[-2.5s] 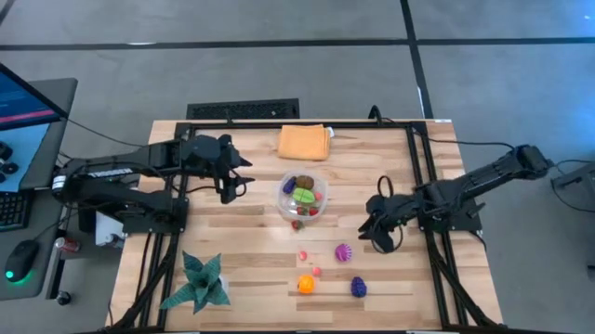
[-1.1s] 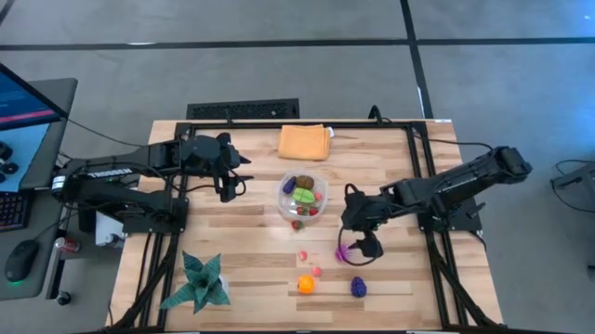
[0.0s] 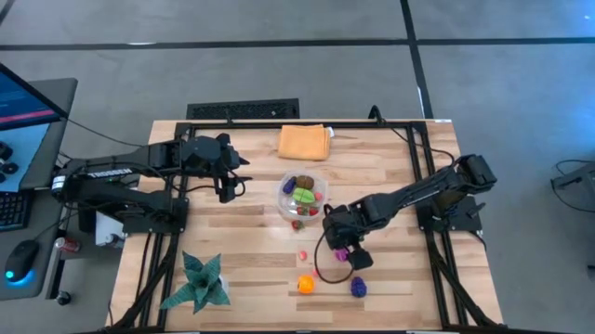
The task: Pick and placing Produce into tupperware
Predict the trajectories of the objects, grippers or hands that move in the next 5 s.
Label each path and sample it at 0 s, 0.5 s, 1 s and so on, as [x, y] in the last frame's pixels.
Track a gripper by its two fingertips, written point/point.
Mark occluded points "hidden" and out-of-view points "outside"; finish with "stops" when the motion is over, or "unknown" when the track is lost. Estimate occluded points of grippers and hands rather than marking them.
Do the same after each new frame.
magenta toy onion: [343, 252] [343, 252] [343, 253] [344, 256] [344, 256] [344, 255] [344, 253] [343, 252] [343, 251] [343, 250] [341, 240]

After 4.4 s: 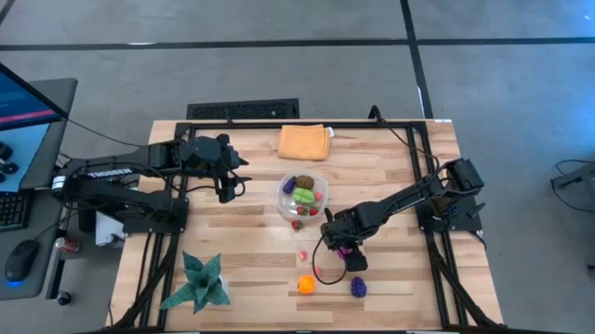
magenta toy onion: [343, 251] [341, 242] [335, 219] [326, 191] [318, 188] [315, 186] [313, 187] [314, 190] stops
robot's left gripper: [249, 164]/[251, 178] [249, 164]/[251, 178] [249, 164]/[251, 178] [250, 163]/[252, 176] [251, 161]/[253, 175] [251, 161]/[253, 174] [251, 160]/[253, 173] [251, 160]/[253, 173] [251, 160]/[253, 173] [255, 157]/[258, 170] [264, 161]/[266, 175]
robot's right gripper: [347, 260]/[343, 243] [345, 255]/[342, 238] [337, 229]/[336, 212] [325, 200]/[328, 184] [315, 196]/[318, 181] [312, 196]/[315, 180] [313, 196]/[315, 181] [312, 199]/[315, 183] [311, 200]/[314, 181] [336, 193]/[340, 172] [358, 223]/[366, 205]

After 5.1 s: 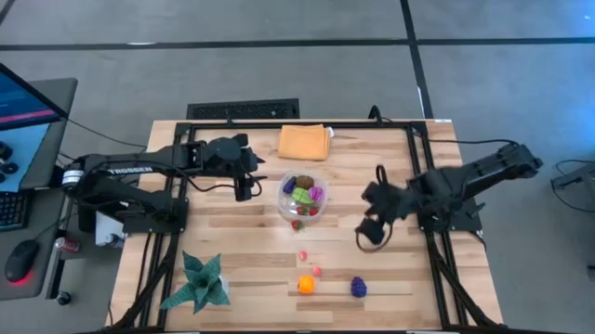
purple toy grapes: [358, 287] [358, 287] hidden hidden hidden hidden hidden hidden hidden hidden [355, 265]
robot's right gripper: [355, 230]/[365, 213] [341, 273]/[359, 265] [345, 287]/[364, 281] [351, 289]/[371, 285] [348, 289]/[368, 285] [348, 294]/[367, 289] [350, 288]/[369, 282] [348, 281]/[366, 273] [347, 278]/[365, 269] [348, 277]/[366, 268] [345, 273]/[363, 264]

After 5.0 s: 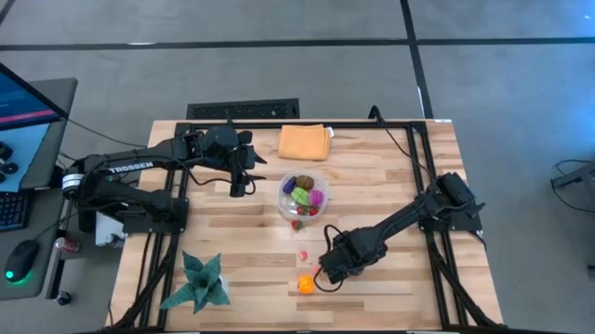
robot's right gripper: [345, 273]/[363, 264] [346, 270]/[363, 261] [348, 271]/[365, 262] [349, 273]/[365, 264] [349, 273]/[363, 265] [349, 273]/[362, 266] [349, 272]/[362, 265] [338, 254]/[351, 245] [328, 222]/[340, 213] [323, 200]/[334, 191] [316, 190]/[326, 180]

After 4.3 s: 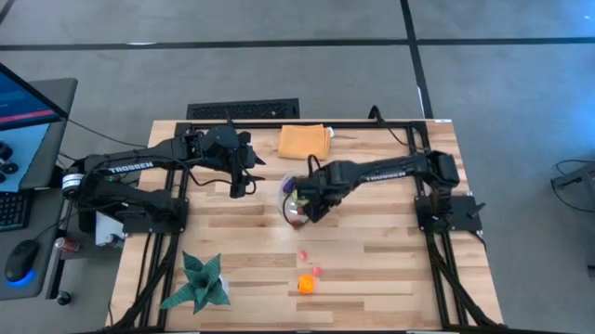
robot's left gripper: [265, 165]/[264, 178] [265, 165]/[264, 178] [265, 165]/[264, 178] [265, 165]/[264, 178] [265, 165]/[264, 178] [264, 163]/[264, 176] [264, 163]/[264, 177] [261, 165]/[261, 178] [243, 163]/[243, 177] [229, 159]/[232, 172] [229, 160]/[231, 173]
robot's right gripper: [324, 206]/[334, 197] [320, 194]/[330, 184] [309, 187]/[319, 177] [301, 181]/[310, 171] [304, 186]/[314, 177] [304, 189]/[313, 180] [304, 188]/[313, 179] [309, 189]/[318, 180] [308, 191]/[318, 182] stops

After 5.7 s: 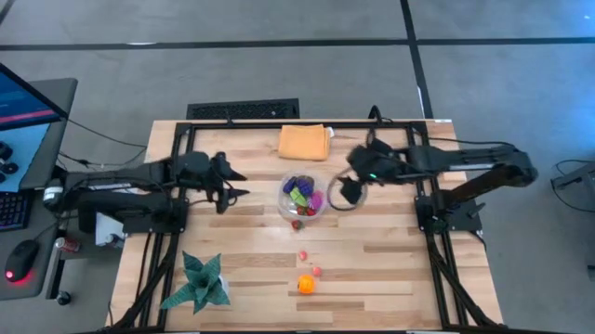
red toy strawberry: [297, 225] [297, 225] [297, 225] [297, 225] [297, 225] [297, 225] [300, 226] [302, 226] [302, 226] [303, 221] [300, 205]
robot's left gripper: [247, 180]/[249, 191] [266, 199]/[267, 211] [278, 223]/[279, 235] [287, 223]/[289, 234] [288, 218]/[291, 229] [290, 216]/[294, 227] [302, 223]/[305, 234] [302, 224]/[304, 232] [303, 225]/[305, 233] [303, 220]/[305, 228] [300, 201]/[302, 209]
robot's right gripper: [338, 179]/[350, 162] [367, 194]/[376, 179] [372, 202]/[379, 186] stops

